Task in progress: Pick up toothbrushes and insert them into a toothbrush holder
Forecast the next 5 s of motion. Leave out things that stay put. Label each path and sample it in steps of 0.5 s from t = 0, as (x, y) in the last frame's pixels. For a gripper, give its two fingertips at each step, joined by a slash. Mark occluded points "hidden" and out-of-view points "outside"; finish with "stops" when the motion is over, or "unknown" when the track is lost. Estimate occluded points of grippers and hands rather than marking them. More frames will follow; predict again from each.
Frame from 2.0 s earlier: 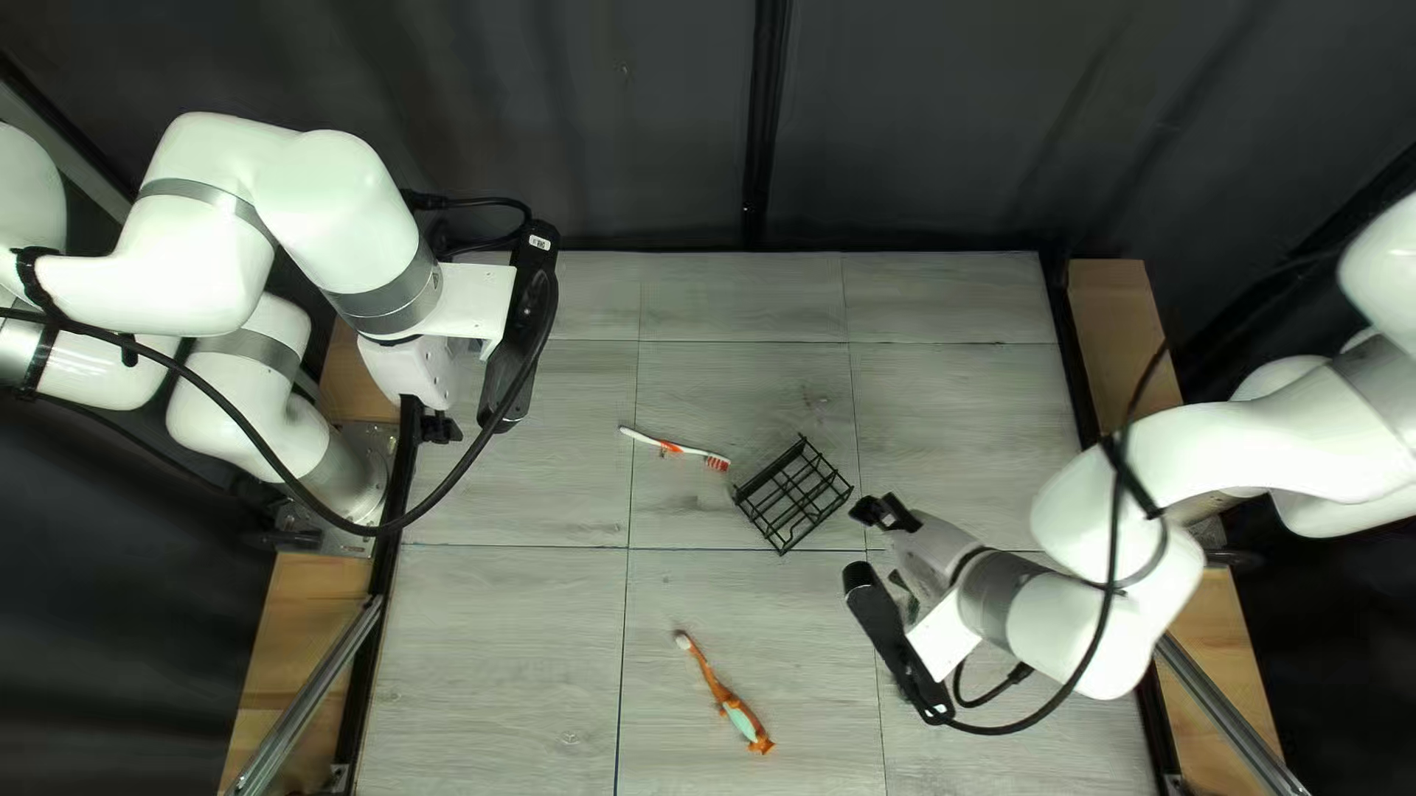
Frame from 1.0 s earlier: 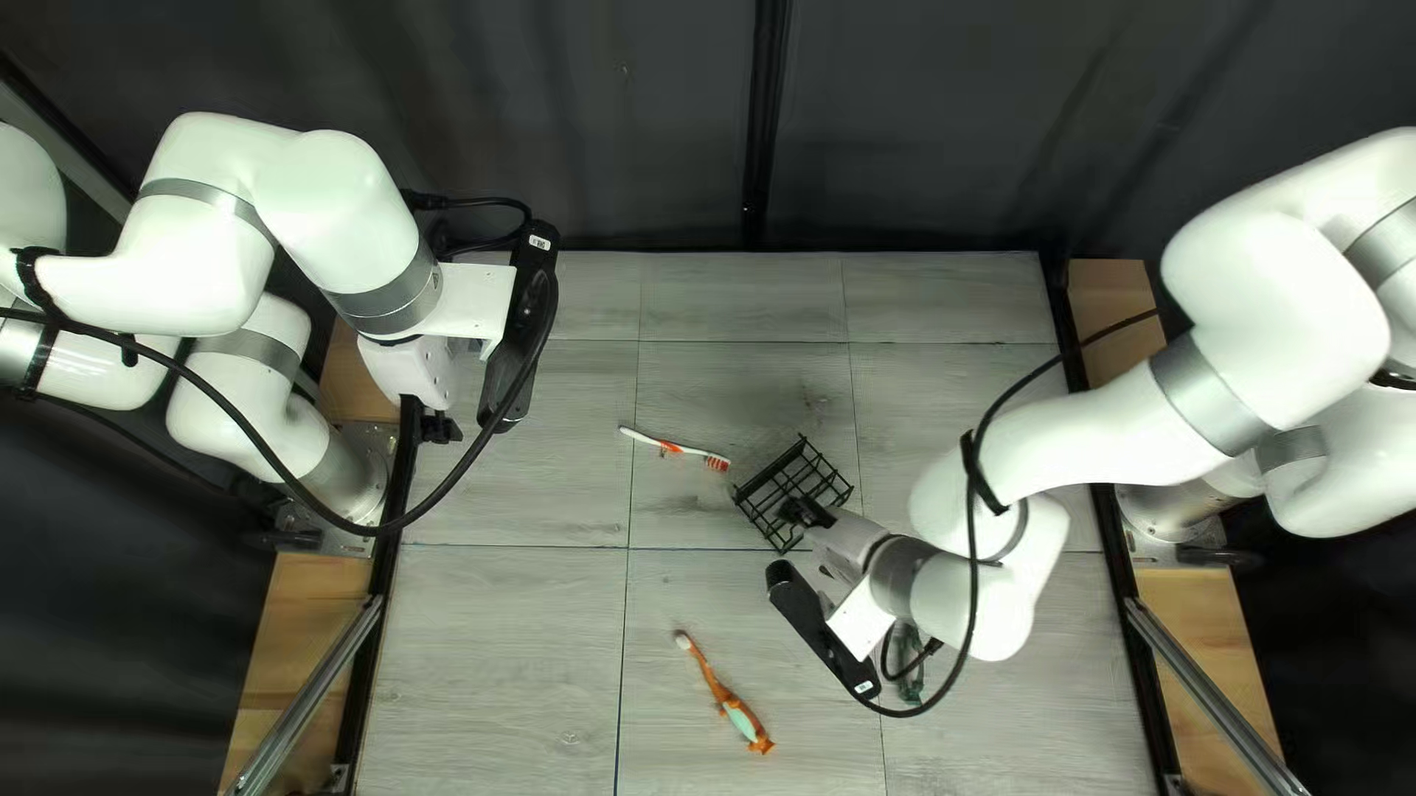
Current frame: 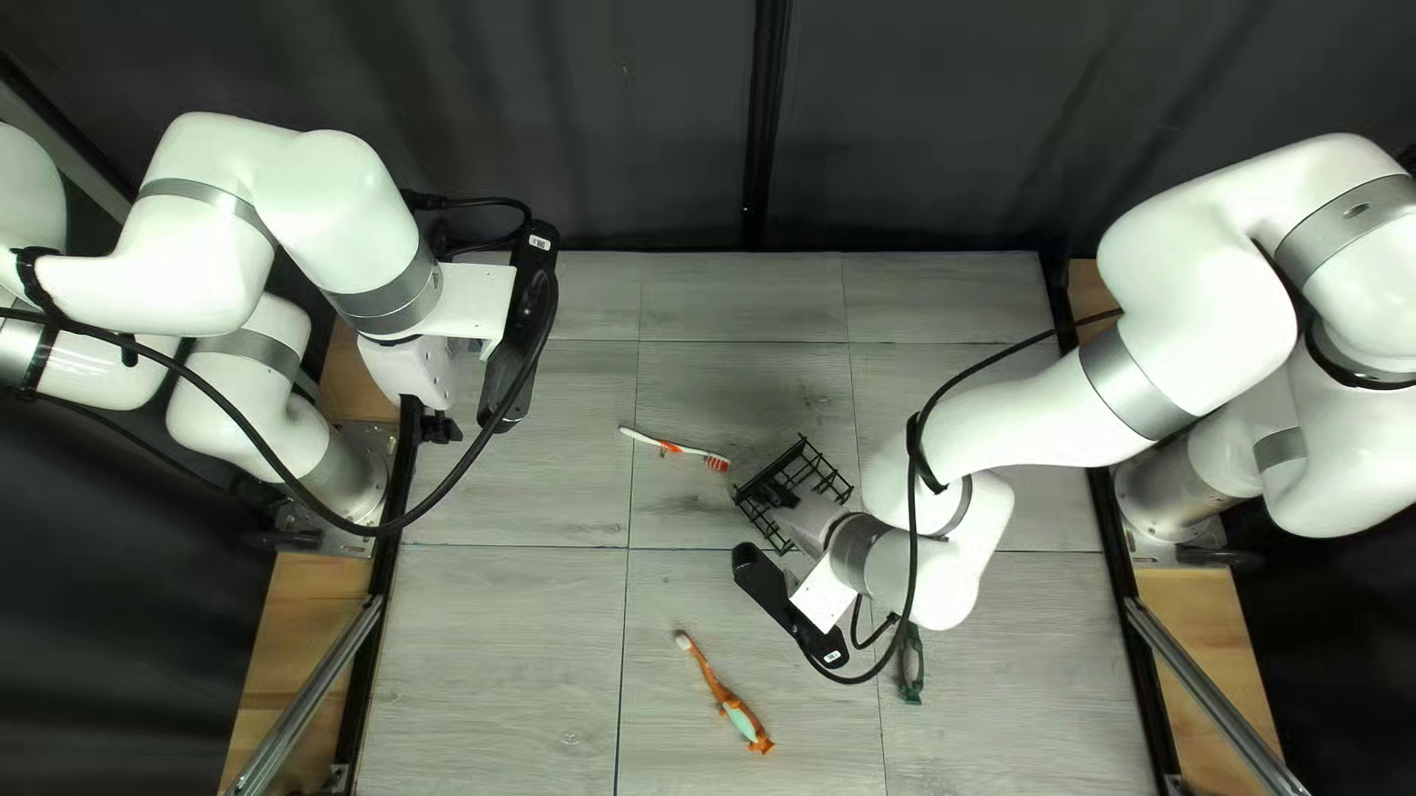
black wire toothbrush holder: (792, 493) (792, 493) (788, 485) (781, 473) (773, 462) (764, 451) (756, 442) (751, 437) stops
robot's right gripper: (799, 542)/(756, 495) (796, 531)/(753, 485) (790, 515)/(747, 468) (785, 488)/(741, 440) (770, 469)/(725, 421) (754, 448)/(707, 400) (750, 445)/(703, 396) (736, 434)/(688, 386) (756, 461)/(704, 406) (843, 513)/(783, 454) (845, 516)/(787, 456)

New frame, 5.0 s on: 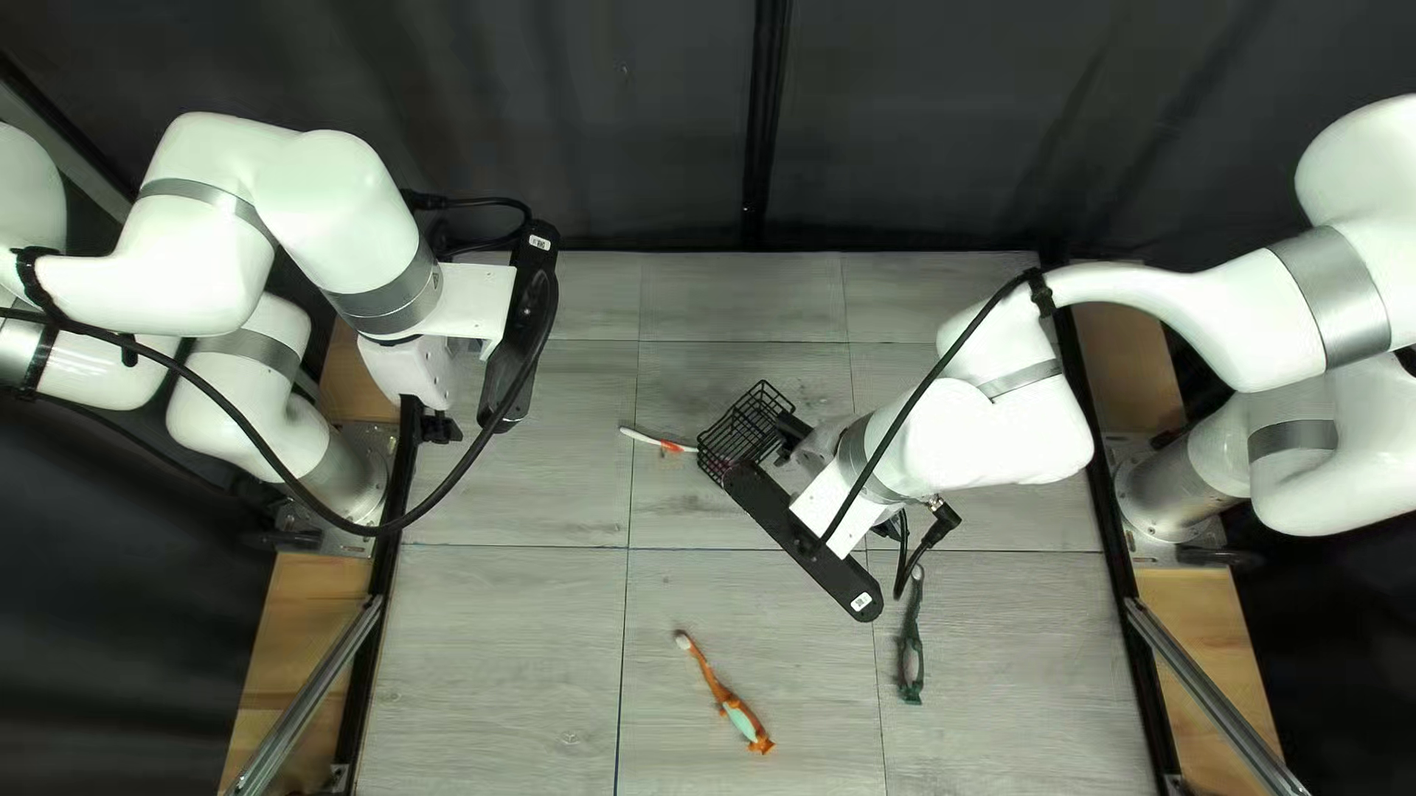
robot's right gripper: (845, 516)/(787, 456) (845, 516)/(787, 456) (845, 516)/(787, 456) (845, 516)/(787, 456) (845, 516)/(787, 456) (850, 507)/(787, 454) (814, 450)/(754, 402) (796, 430)/(737, 387) (787, 432)/(729, 391) (751, 421)/(750, 420) (762, 427)/(757, 424)

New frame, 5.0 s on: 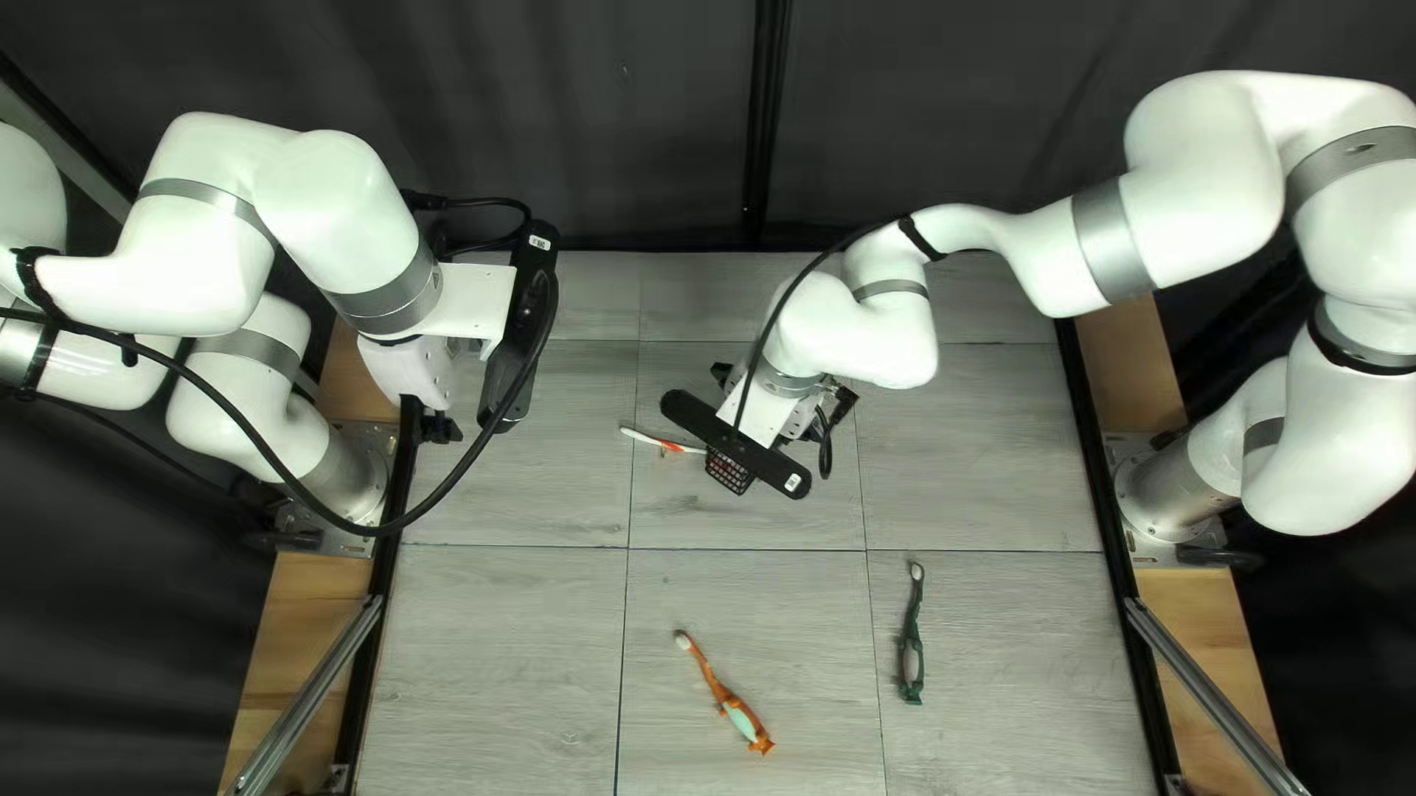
black wire toothbrush holder: (757, 440) (800, 513) (817, 551) stops
robot's right gripper: (760, 426)/(756, 423) (811, 506)/(805, 502) (843, 548)/(801, 520) (854, 554)/(789, 508) (908, 608)/(834, 559) (938, 691)/(857, 675) (959, 699)/(880, 687) (963, 694)/(886, 680) (956, 690)/(881, 680) (911, 692)/(911, 692) (911, 697)/(911, 697)

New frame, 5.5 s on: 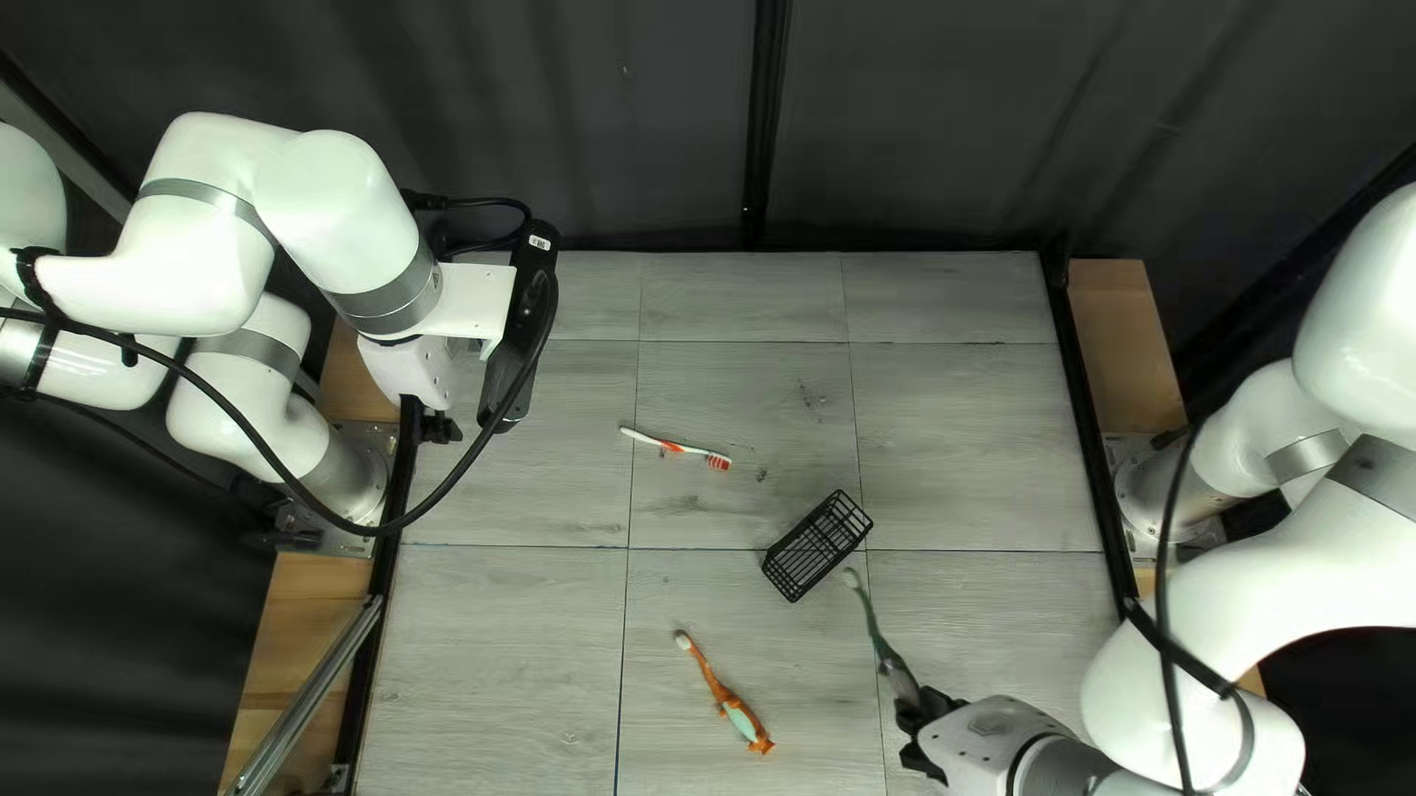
green toothbrush: (885, 648) (832, 637) (825, 621) (822, 643) stops
robot's left gripper: (465, 347)/(447, 431) (465, 347)/(447, 431) (465, 347)/(447, 431) (465, 347)/(447, 431) (494, 368)/(455, 452) (535, 396)/(481, 479) (668, 504)/(598, 564) (731, 506)/(658, 562) (778, 539)/(704, 586) (802, 560)/(727, 604) (776, 593)/(775, 593)
robot's right gripper: (918, 717)/(918, 717) (871, 695)/(871, 695) (865, 678)/(865, 678) (859, 691)/(859, 691) stops

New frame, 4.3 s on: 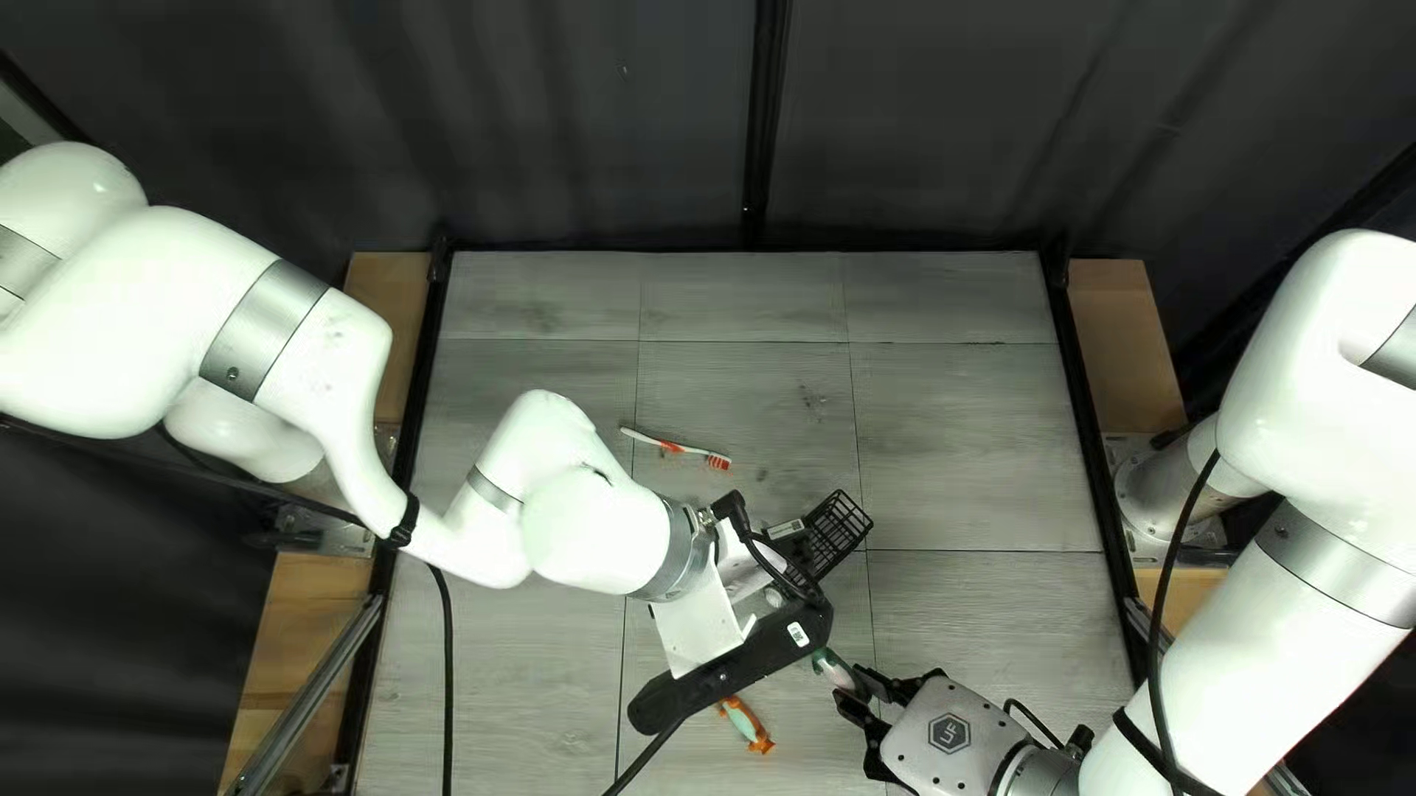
robot's left gripper: (800, 554)/(725, 598) (795, 574)/(743, 603) (777, 591)/(777, 591) (728, 582)/(728, 582) (641, 525)/(641, 525) (583, 506)/(583, 506) (556, 521)/(556, 521) (558, 517)/(558, 517) (564, 517)/(564, 517) (583, 513)/(583, 513) (626, 516)/(626, 516)
robot's right gripper: (855, 700)/(855, 700) (855, 700)/(855, 700) (891, 673)/(839, 741) (891, 673)/(839, 741) (981, 677)/(907, 731) (1042, 673)/(952, 710) (1021, 650)/(931, 675) (1017, 568)/(939, 515) (1006, 474)/(957, 391) (999, 411)/(986, 321) (980, 314)/(993, 231)

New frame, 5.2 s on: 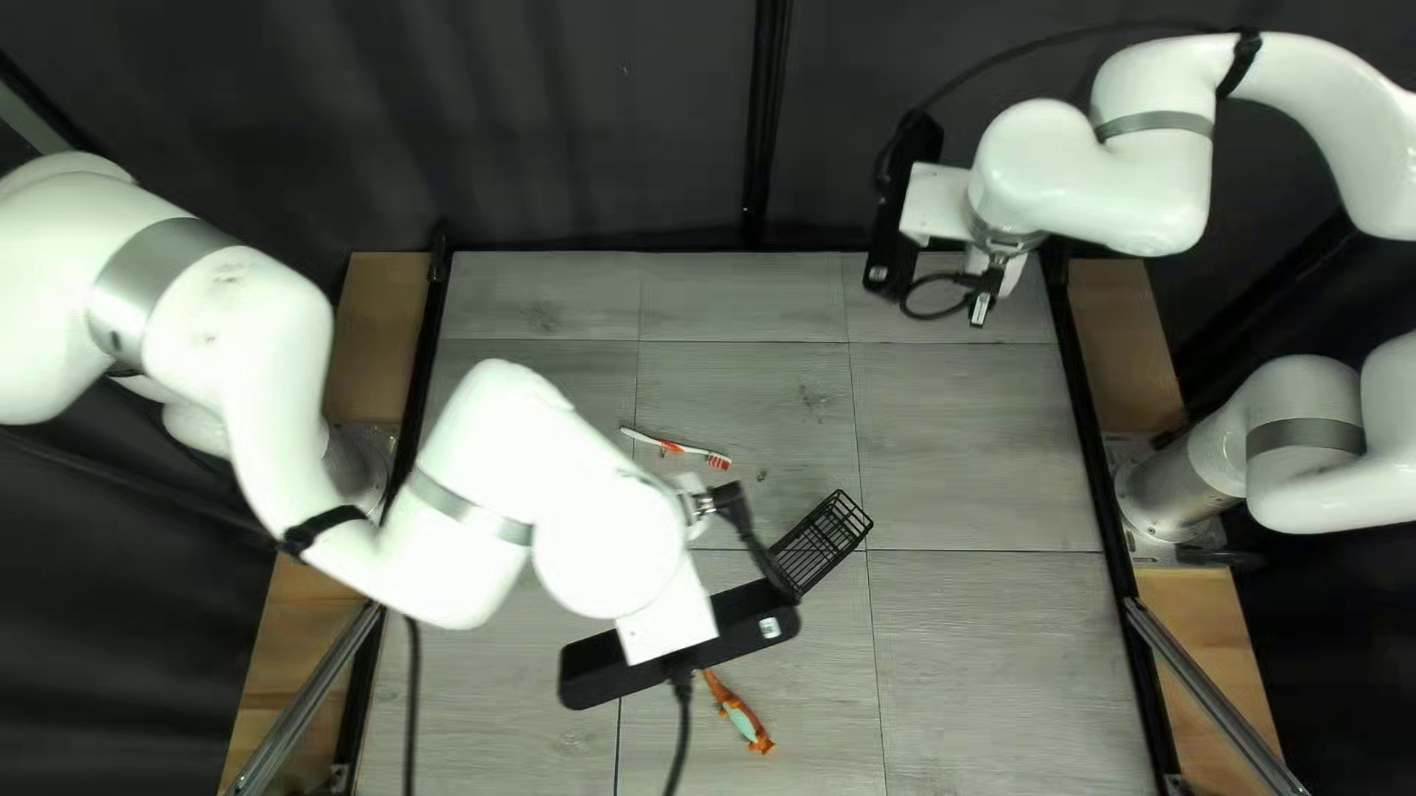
robot's left gripper: (658, 503)/(658, 503) (741, 470)/(741, 470) (784, 464)/(784, 464) (804, 492)/(804, 492) (802, 493)/(802, 493) (805, 496)/(805, 496) (805, 501)/(805, 501) (806, 508)/(806, 508) (801, 511)/(801, 511) stops
robot's right gripper: (976, 297)/(998, 218) (990, 262)/(1022, 188) stops

